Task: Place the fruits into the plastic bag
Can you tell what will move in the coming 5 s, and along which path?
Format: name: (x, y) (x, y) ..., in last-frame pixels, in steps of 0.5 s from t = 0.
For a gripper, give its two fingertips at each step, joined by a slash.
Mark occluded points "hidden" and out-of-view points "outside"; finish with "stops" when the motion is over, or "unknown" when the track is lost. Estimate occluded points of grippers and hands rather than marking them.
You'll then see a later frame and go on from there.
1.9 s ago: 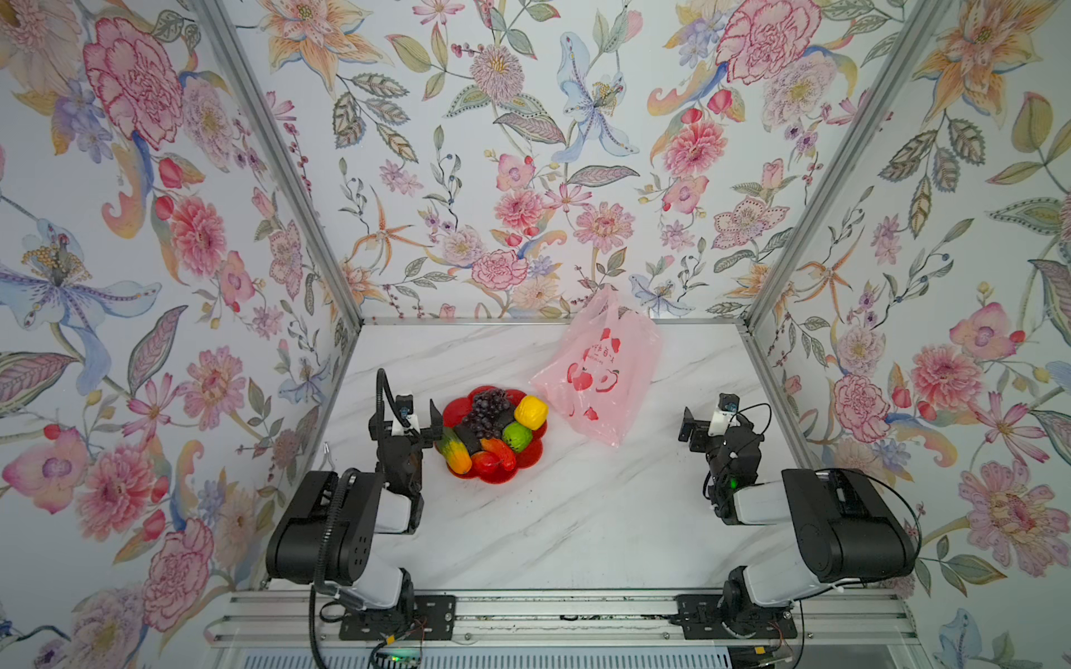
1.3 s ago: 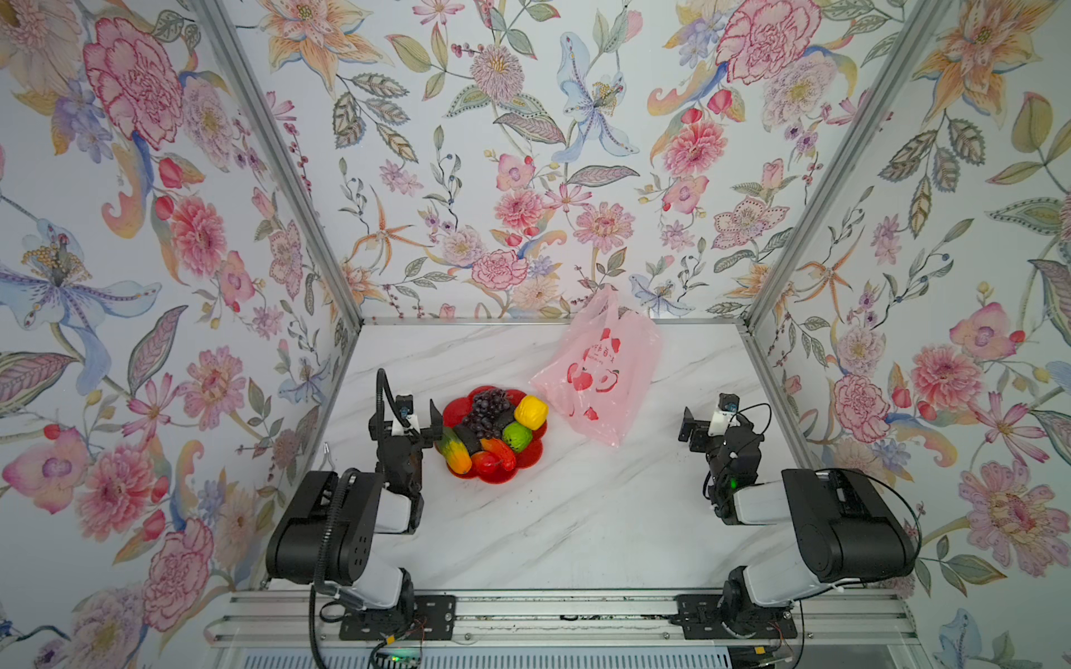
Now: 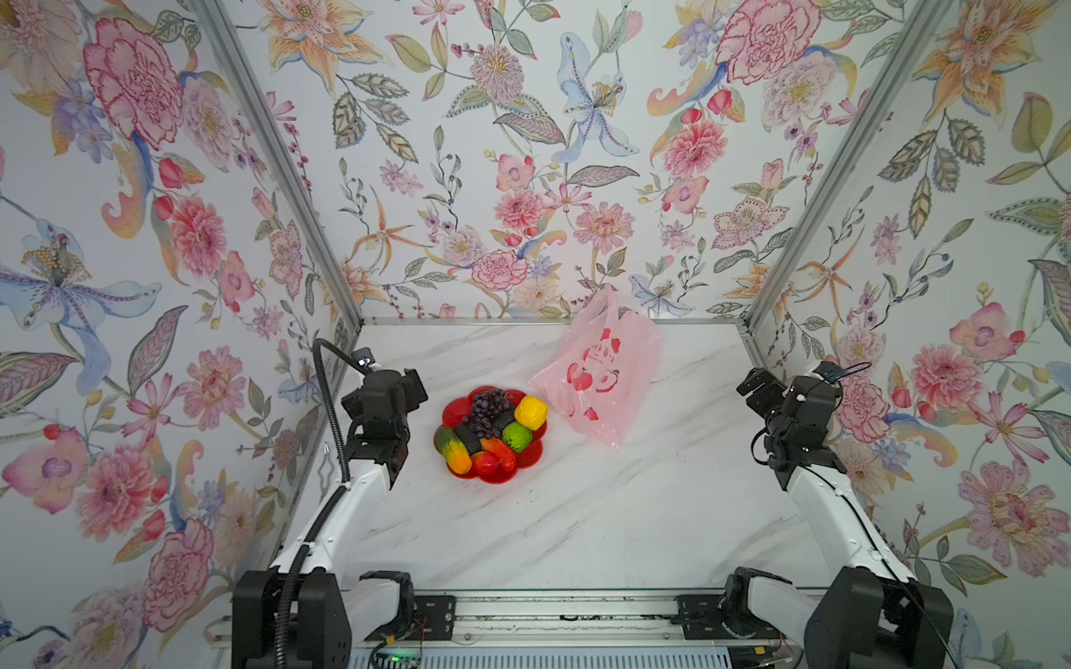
pink plastic bag: (599, 368) (599, 368) (599, 368) (599, 368) (597, 368) (596, 368) (611, 368) (606, 346) (591, 338) (589, 341) (564, 350)
robot's left gripper: (361, 390)/(406, 372) (405, 405)/(443, 387) (411, 399)/(449, 382) (412, 409)/(450, 392) (410, 416)/(450, 399) (409, 421)/(448, 404) (409, 420)/(448, 402) (410, 412)/(448, 395) (419, 370)/(454, 353) (460, 346)/(488, 326) (478, 365)/(502, 343)
robot's right gripper: (752, 371)/(787, 400) (664, 362)/(688, 386) (645, 361)/(667, 379) (643, 353)/(659, 366) (636, 354)/(647, 363) (641, 360)/(642, 361) (655, 336)/(655, 336) (636, 317)/(637, 317) (632, 304)/(633, 303) (621, 301)/(622, 300) (613, 306)/(614, 305)

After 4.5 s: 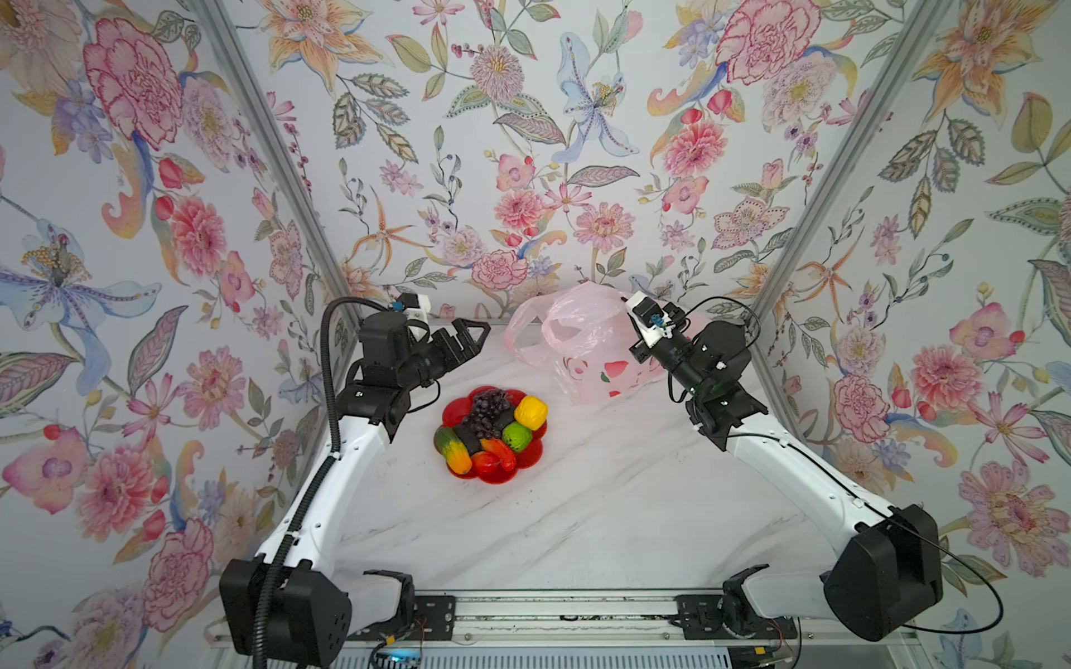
pink plastic bag: (589, 341) (564, 350) (562, 355) (561, 365) (591, 355) (609, 366) (609, 370) (603, 362) (579, 294) (571, 252) (584, 313)
robot's left gripper: (461, 346)/(488, 326) (478, 365)/(502, 343) (485, 351)/(497, 341) (492, 340)/(493, 339) (534, 330)/(535, 330) (566, 317)/(567, 317) (565, 327)/(566, 327) (532, 315)/(533, 315) (505, 271)/(507, 271) (481, 176)/(484, 176) (505, 373)/(506, 373)
robot's right gripper: (621, 301)/(622, 300) (613, 306)/(614, 305) (618, 316)/(619, 315) (614, 332)/(656, 306) (683, 326)/(714, 348) (645, 348)/(669, 380) (653, 385)/(674, 410) (685, 370)/(686, 371) (656, 288)/(657, 288) (665, 178)/(667, 177) (628, 375)/(630, 375)

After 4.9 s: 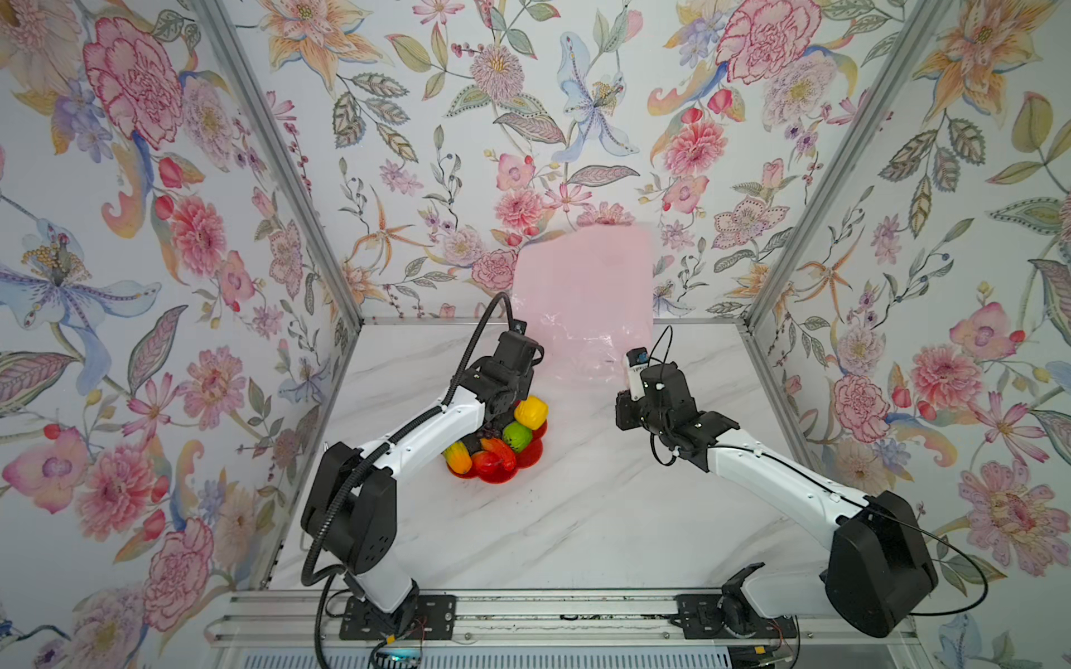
pink plastic bag: (582, 304) (591, 348) (609, 346) (605, 208) (597, 320) (591, 355) (587, 354) (580, 346) (579, 353) (577, 350) (554, 345)
robot's left gripper: (508, 368)/(509, 368) (504, 310)/(505, 310) (529, 282)/(530, 282) (491, 175)/(493, 175) (503, 394)/(505, 395) (519, 312)/(521, 312) (502, 296)/(504, 296) (506, 301)/(508, 301) (514, 317)/(515, 317) (518, 305)/(520, 305) (476, 294)/(477, 293)
robot's right gripper: (620, 394)/(621, 394) (656, 313)/(657, 313) (667, 291)/(669, 291) (705, 174)/(707, 173) (646, 400)/(647, 400) (668, 336)/(669, 336) (651, 317)/(657, 318) (632, 348)/(667, 357) (602, 417)/(633, 423) (554, 465)/(580, 466) (541, 467)/(557, 469)

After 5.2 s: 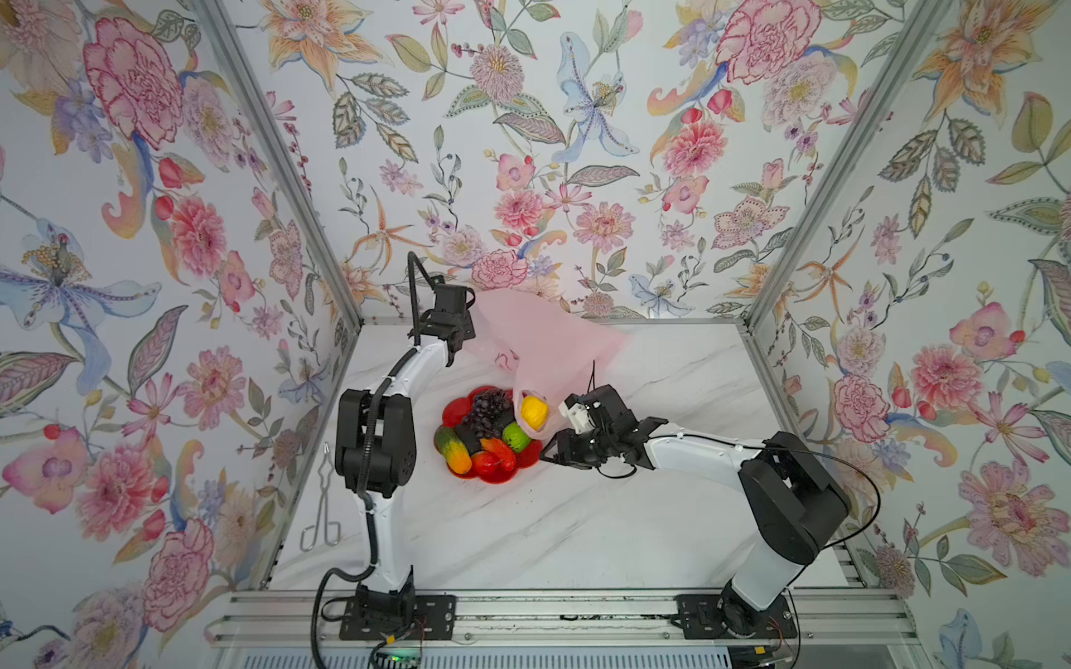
pink plastic bag: (539, 345) (522, 350) (512, 351) (502, 353) (493, 355) stops
red scalloped fruit bowl: (492, 435) (492, 435) (492, 435) (492, 435) (492, 435) (492, 435) (492, 435) (492, 435) (492, 435) (496, 436) (520, 437)
yellow fruit: (530, 411) (530, 411) (530, 411) (530, 411) (530, 411) (530, 411) (530, 411) (530, 411) (530, 411) (534, 412) (559, 416)
robot's left gripper: (449, 323)/(450, 323) (448, 352)/(449, 352) (457, 367)/(458, 367) (438, 377)/(439, 376) (441, 391)/(442, 391) stops
robot's right gripper: (540, 457)/(554, 460) (539, 440)/(558, 448) (564, 375)/(581, 387) (553, 370)/(570, 384) (557, 428)/(578, 436) (533, 451)/(548, 455) (533, 444)/(545, 447) (534, 450)/(542, 452) (535, 448)/(540, 449) (538, 446)/(540, 447) (563, 449)/(565, 449)

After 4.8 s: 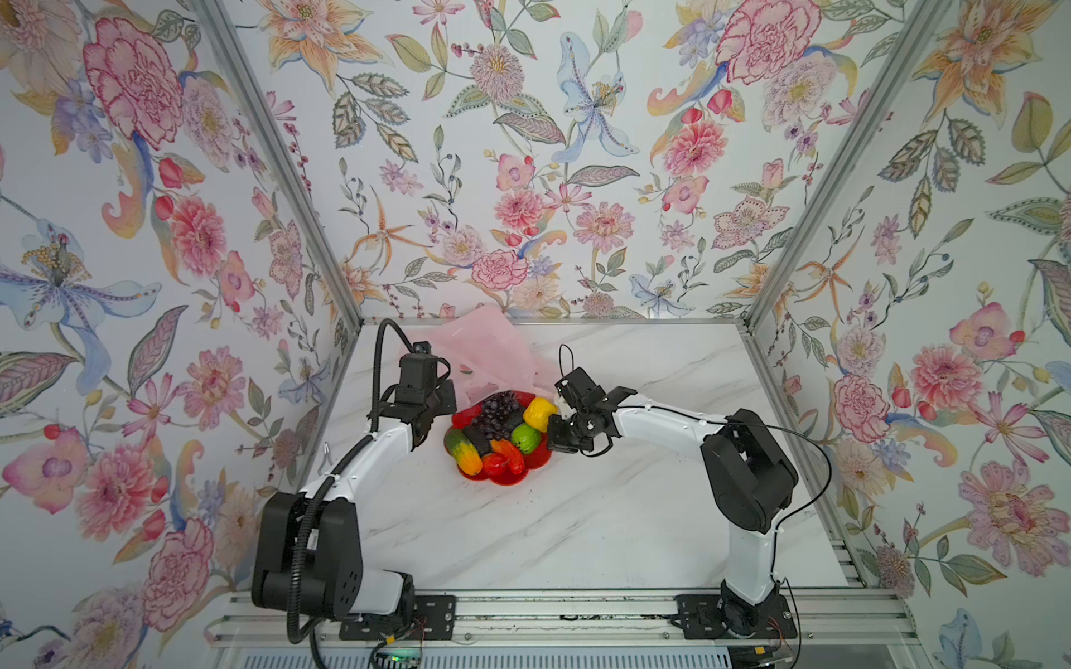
pink plastic bag: (489, 355) (502, 361) (514, 368) (517, 370) (539, 363) (543, 360) (544, 361) (544, 364) (540, 369) stops
red scalloped fruit bowl: (502, 437) (546, 438) (590, 440) (599, 440) stops
yellow fruit: (541, 413) (587, 420) (633, 427) (643, 428) stops
robot's left gripper: (438, 391)/(439, 391) (439, 390)/(441, 390) (471, 408)/(472, 408) (481, 410)/(482, 410) (517, 390)/(518, 390) (523, 366)/(525, 366) (522, 369)/(523, 369) (517, 366)/(518, 366) (507, 365)/(508, 365) (500, 366)/(502, 366) (495, 365)/(496, 365)
robot's right gripper: (549, 447)/(550, 447) (600, 452)/(601, 452) (641, 461)/(642, 462) (640, 458)/(660, 467) (645, 426)/(673, 439) (571, 376)/(595, 379) (562, 378)/(586, 373) (565, 378)/(569, 377) (570, 339)/(591, 332) (563, 390)/(587, 381) (575, 399)/(596, 392)

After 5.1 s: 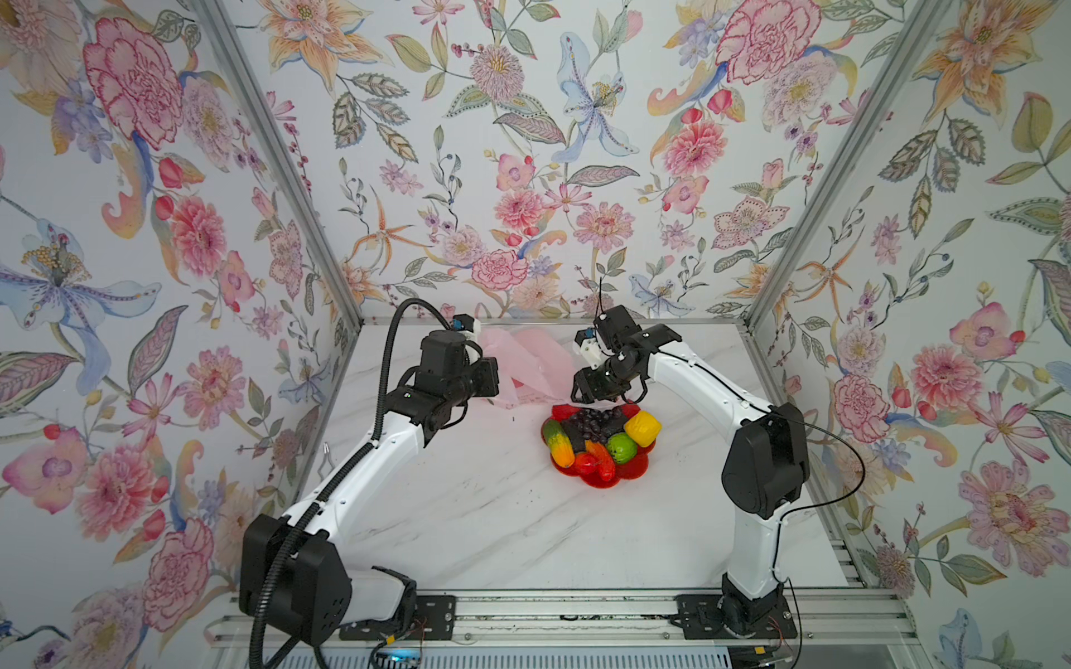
pink plastic bag: (532, 366) (517, 368) (501, 370) (485, 371) (490, 375) stops
yellow fruit: (643, 428) (643, 428) (643, 428) (643, 428) (643, 428) (643, 428) (643, 428) (642, 424) (640, 414) (572, 402) (530, 394)
robot's left gripper: (495, 366)/(496, 366) (476, 384)/(477, 384) (442, 394)/(444, 394) (461, 418)/(463, 418) (477, 413)/(478, 413) (487, 404)/(488, 404) (489, 404)/(491, 404) (490, 402)/(491, 402) (490, 402)/(491, 402) (489, 399)/(491, 399) (494, 393)/(495, 393)
robot's right gripper: (572, 399)/(591, 394) (585, 333)/(586, 334) (554, 327)/(554, 328) (561, 344)/(566, 354) (590, 328)/(616, 348) (632, 399)/(671, 411) (631, 417)/(665, 429) (629, 419)/(658, 429) (633, 412)/(654, 419) (561, 385)/(578, 394) (518, 380)/(534, 394)

